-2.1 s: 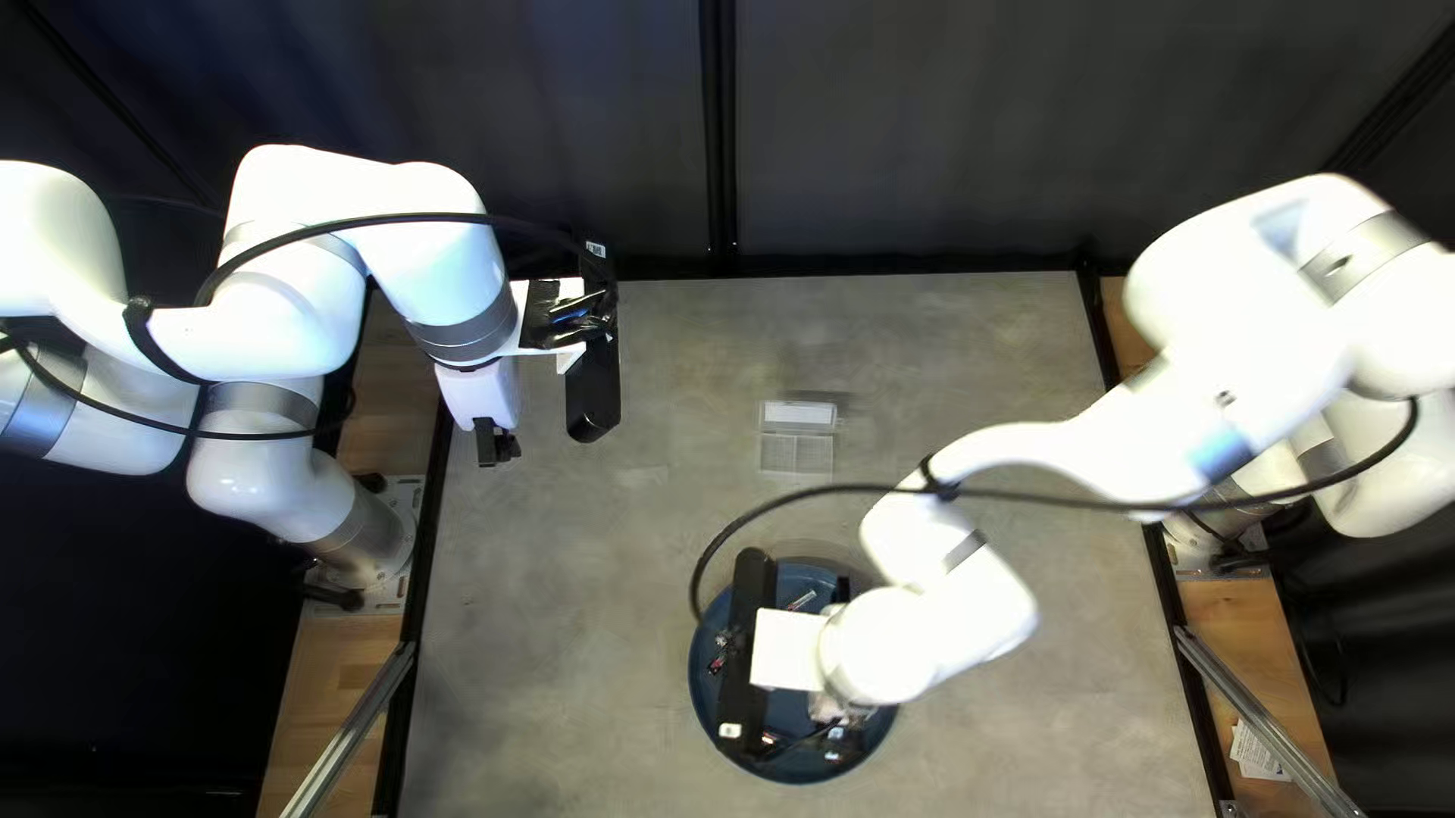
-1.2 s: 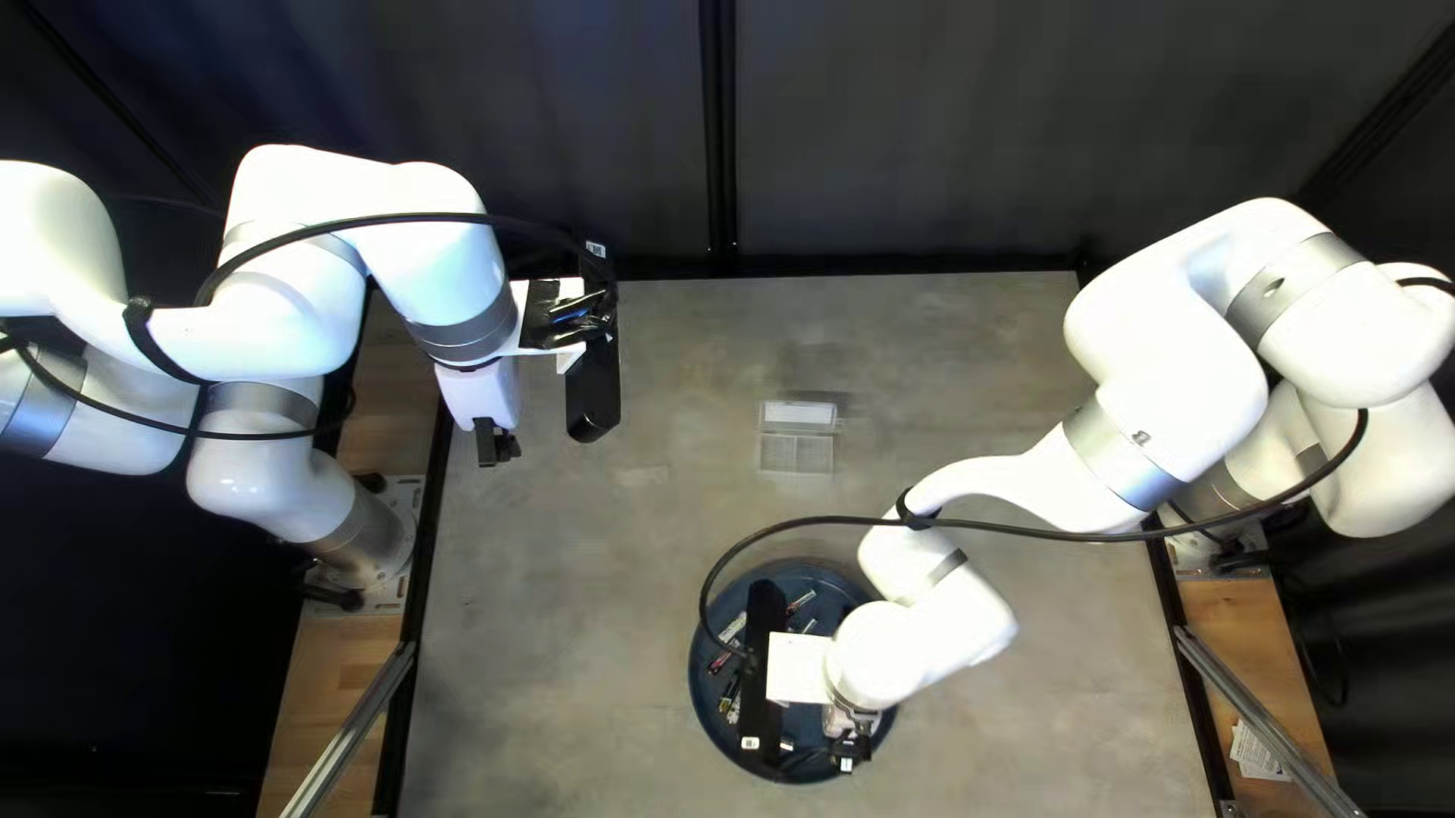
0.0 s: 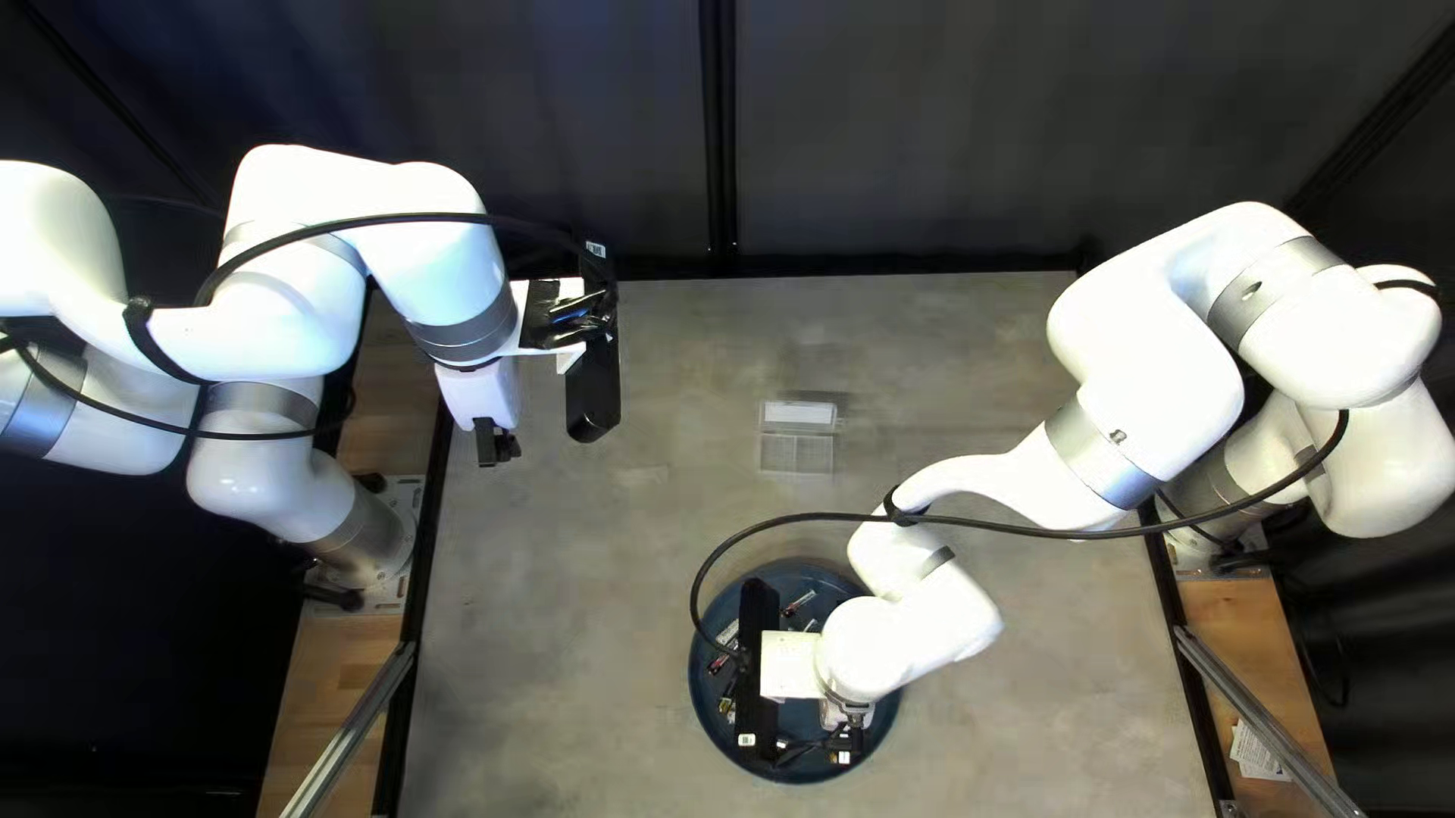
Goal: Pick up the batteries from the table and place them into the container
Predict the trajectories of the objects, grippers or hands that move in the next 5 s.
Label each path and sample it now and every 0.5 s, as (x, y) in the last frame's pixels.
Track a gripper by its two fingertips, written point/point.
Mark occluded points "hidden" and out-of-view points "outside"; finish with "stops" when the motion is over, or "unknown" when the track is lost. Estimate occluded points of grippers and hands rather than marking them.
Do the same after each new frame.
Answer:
black and gold battery: hidden hidden hidden (814, 584) hidden hidden hidden (823, 511) (823, 509) (821, 506) (819, 492)
robot's left gripper: (506, 358)/(505, 444) (506, 358)/(505, 444) (506, 358)/(505, 444) (506, 358)/(505, 444) (506, 358)/(505, 444) (506, 358)/(505, 444) (494, 296)/(503, 375) (496, 277)/(505, 358) stops
robot's right gripper: (837, 726)/(834, 645) (833, 683)/(833, 682) (832, 689)/(832, 689) (840, 619)/(840, 619) (835, 556)/(835, 556) (828, 551)/(828, 551) (828, 550)/(828, 550) (830, 506)/(830, 506) (829, 505)/(829, 505) (820, 505)/(820, 505) (824, 487)/(824, 487)

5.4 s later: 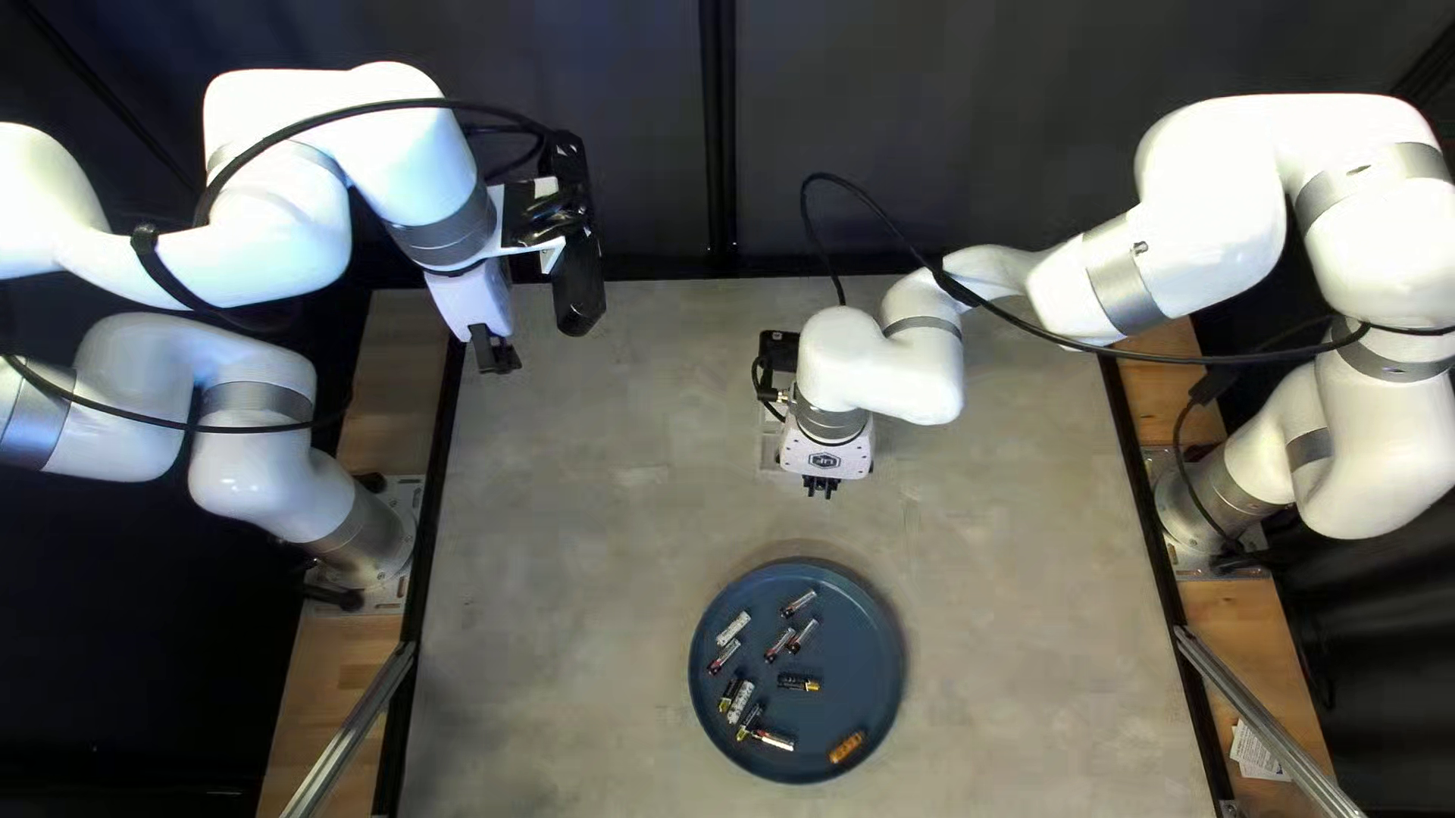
robot's right gripper: (823, 480)/(823, 480) (825, 470)/(825, 470) (795, 462)/(854, 462) (786, 459)/(856, 459) (807, 473)/(807, 473) (809, 472)/(809, 472) (824, 468)/(824, 468) (828, 467)/(828, 467) (830, 502)/(830, 502) (798, 577)/(867, 547) (798, 588)/(864, 551)

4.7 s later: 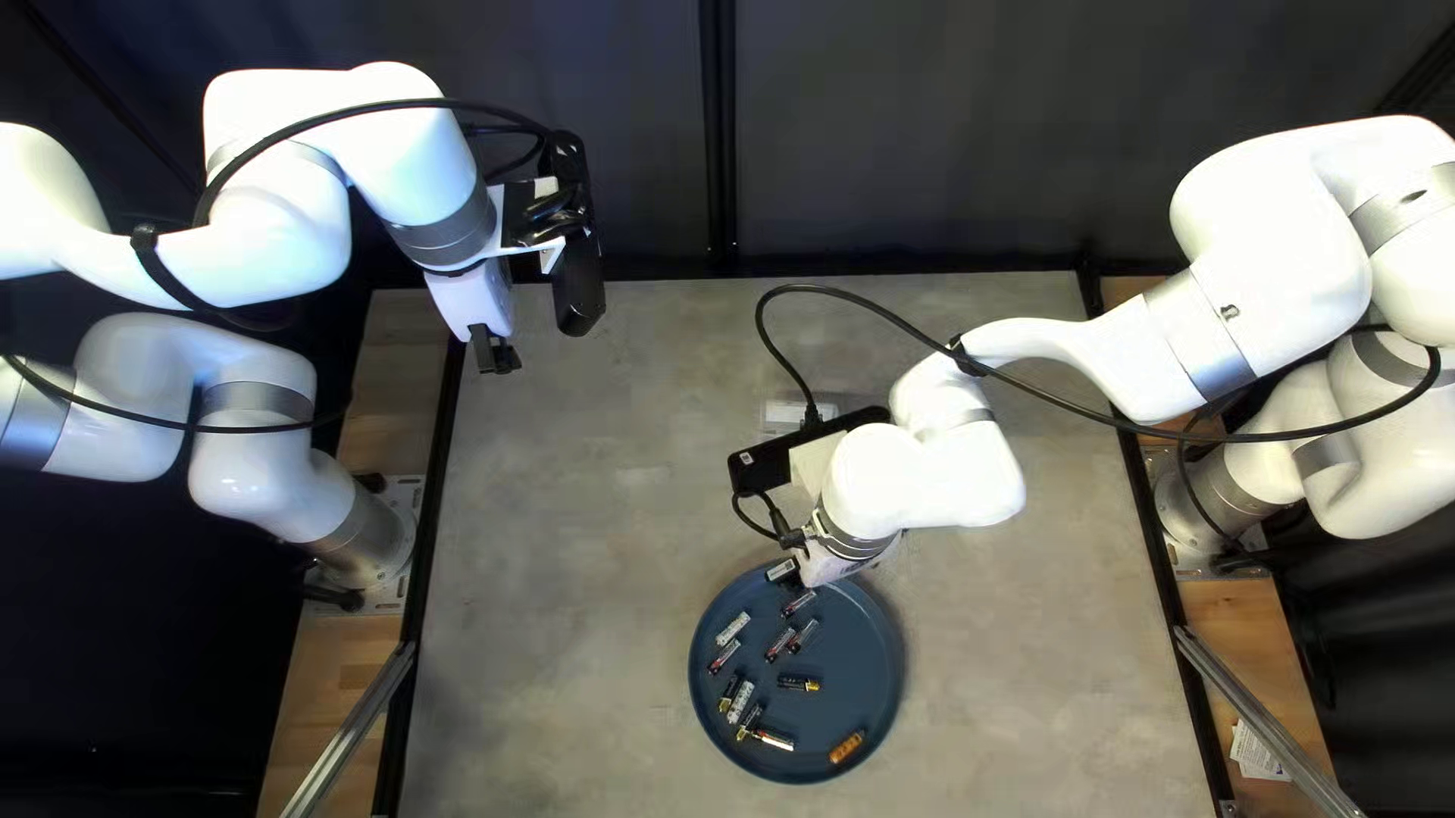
robot's right gripper: (798, 577)/(867, 547) (807, 664)/(857, 604) (822, 705)/(861, 634) (806, 725)/(827, 645) (807, 720)/(821, 641) (805, 702)/(812, 651) (803, 676)/(803, 676) (814, 671)/(814, 671) (834, 651)/(834, 651) stops

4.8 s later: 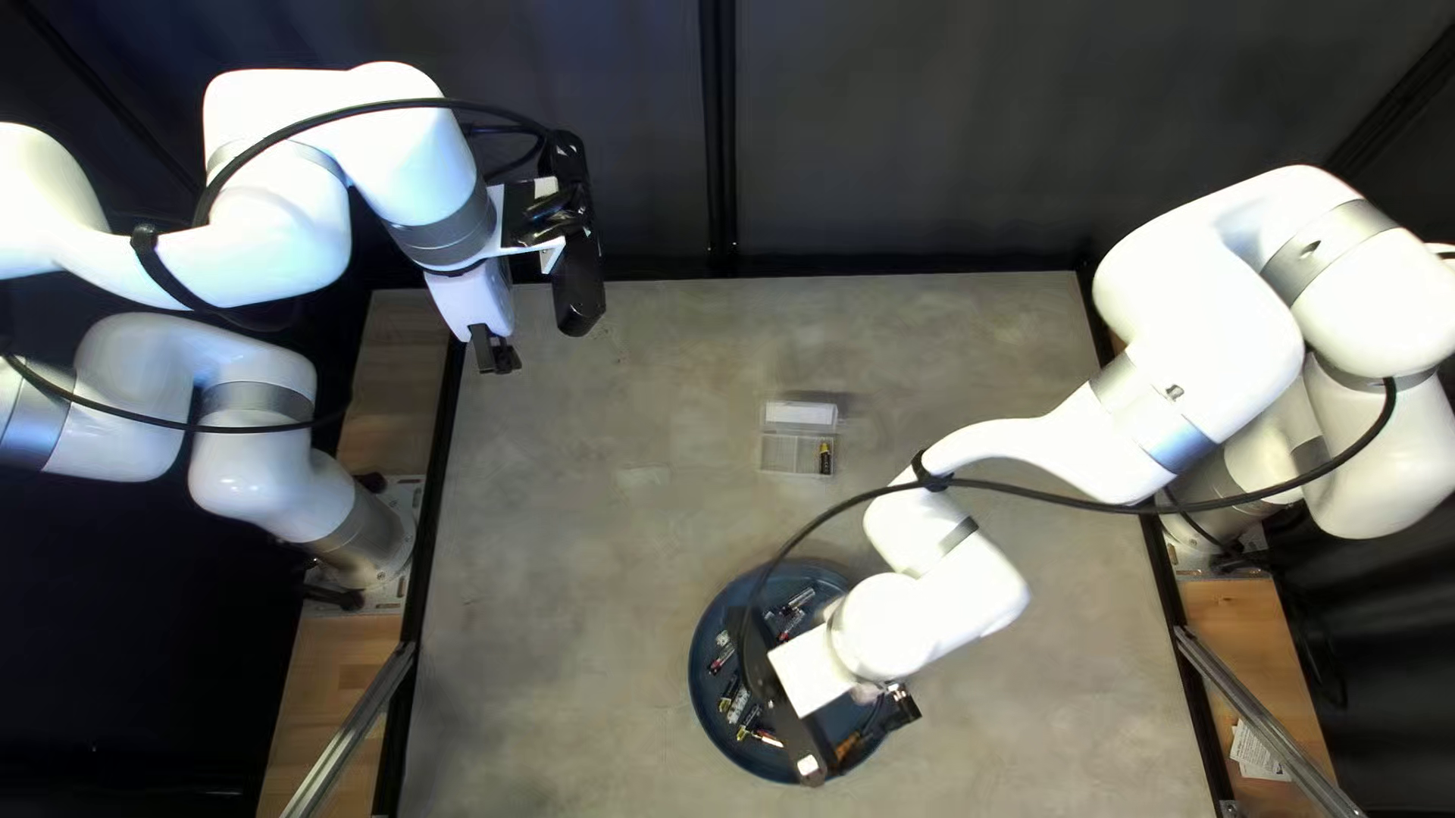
robot's right gripper: (841, 652)/(841, 652) (847, 650)/(847, 650) (847, 635)/(847, 635) (828, 651)/(828, 651) (864, 651)/(789, 637) (829, 671)/(797, 593) (810, 666)/(793, 583) (768, 665)/(814, 596) (764, 670)/(822, 610) (763, 669)/(840, 647) (763, 671)/(841, 658)

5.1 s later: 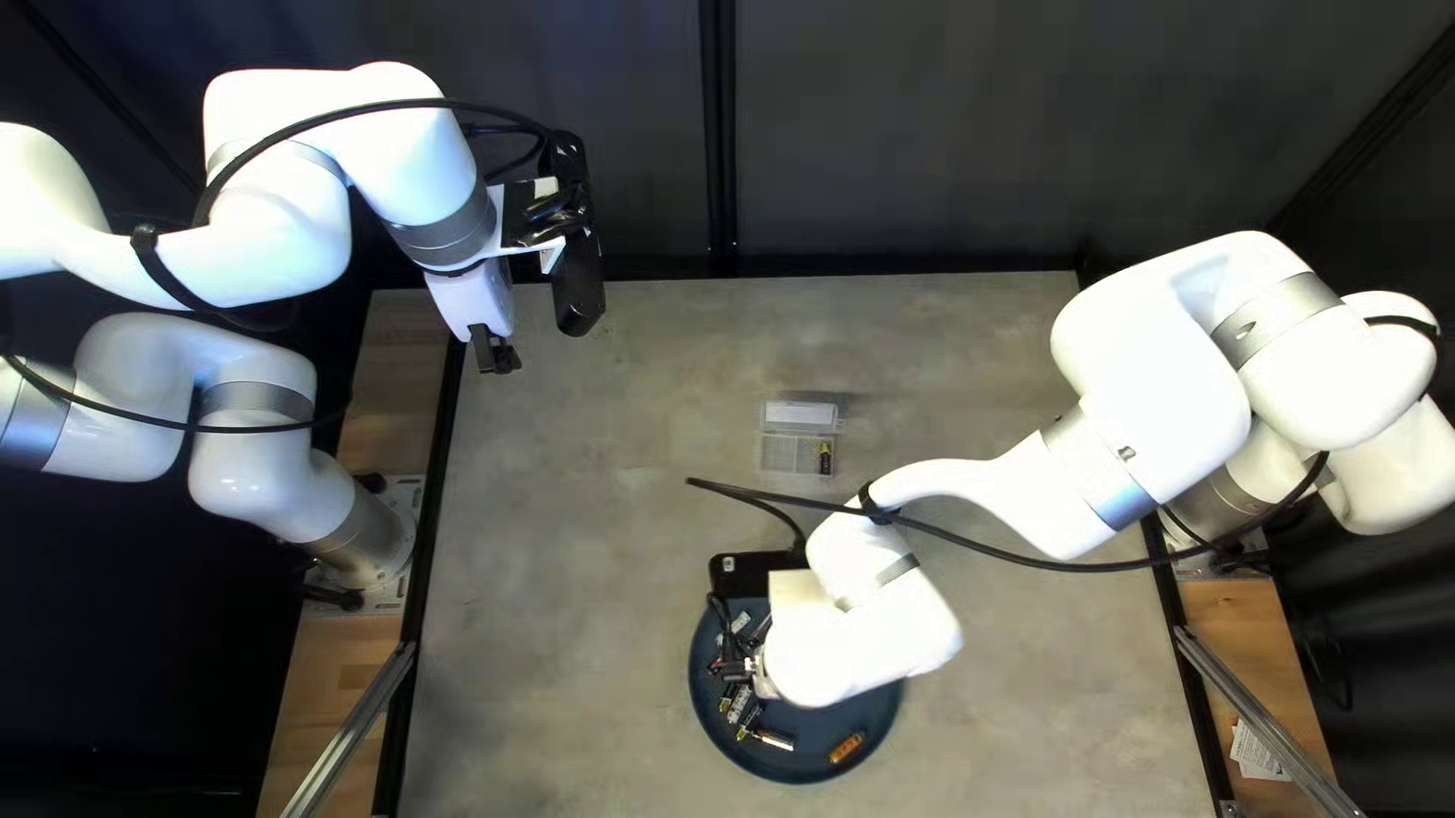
robot's right gripper: (764, 673)/(843, 667) (768, 661)/(844, 667) (772, 668)/(846, 670) (805, 662)/(810, 662) (813, 667)/(813, 667) (826, 593)/(826, 593) (818, 500)/(818, 500) (820, 478)/(820, 478) (820, 467)/(820, 467) (789, 460)/(849, 459) (780, 476)/(851, 477)

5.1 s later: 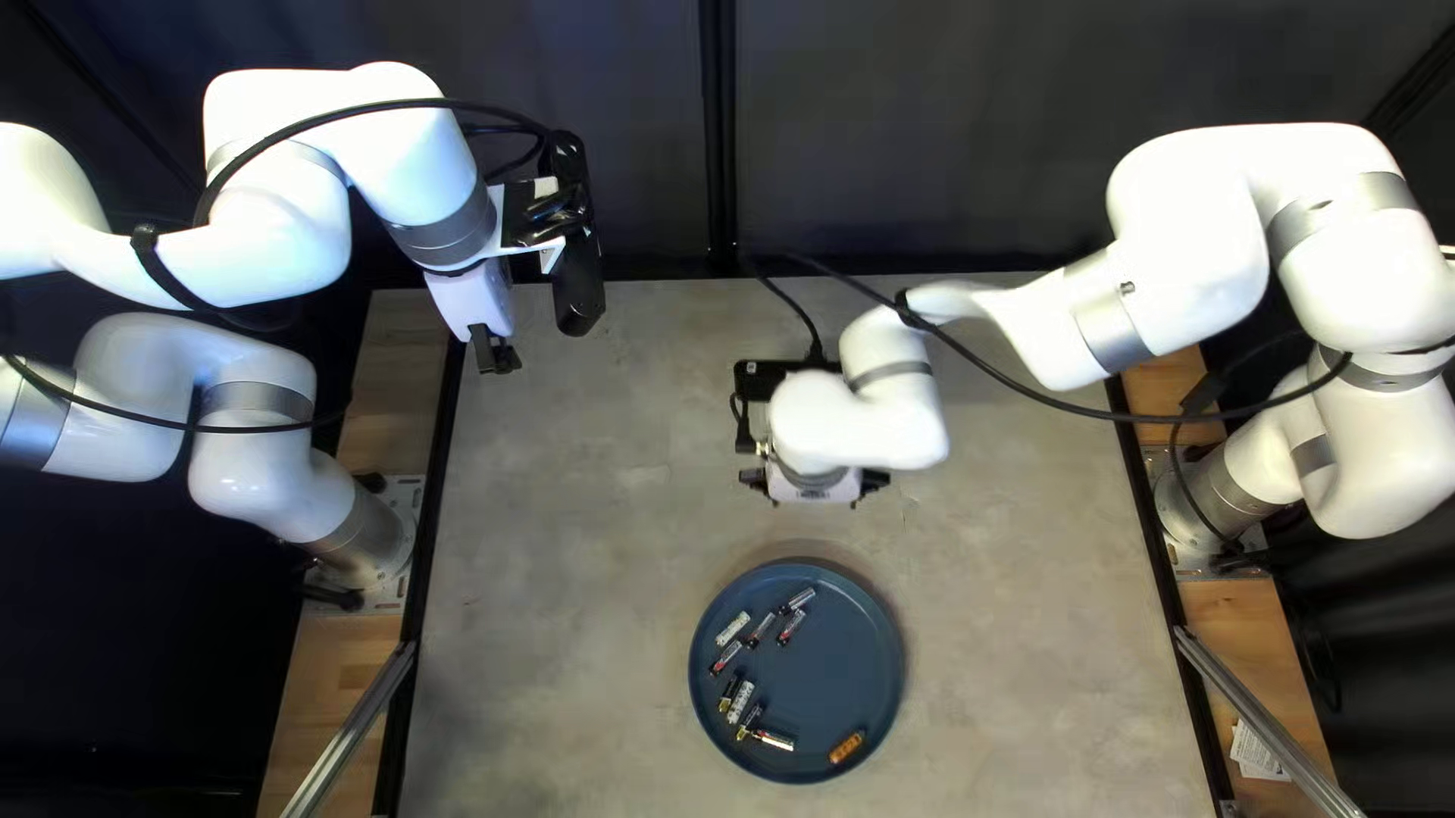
robot's right gripper: (780, 488)/(852, 488) (781, 560)/(856, 555) (782, 567)/(857, 559) (788, 628)/(857, 593) (794, 654)/(851, 600) (771, 649)/(829, 601) (774, 649)/(827, 598) (774, 655)/(825, 603) (773, 654)/(822, 603) (797, 632)/(797, 632) (810, 644)/(810, 644)

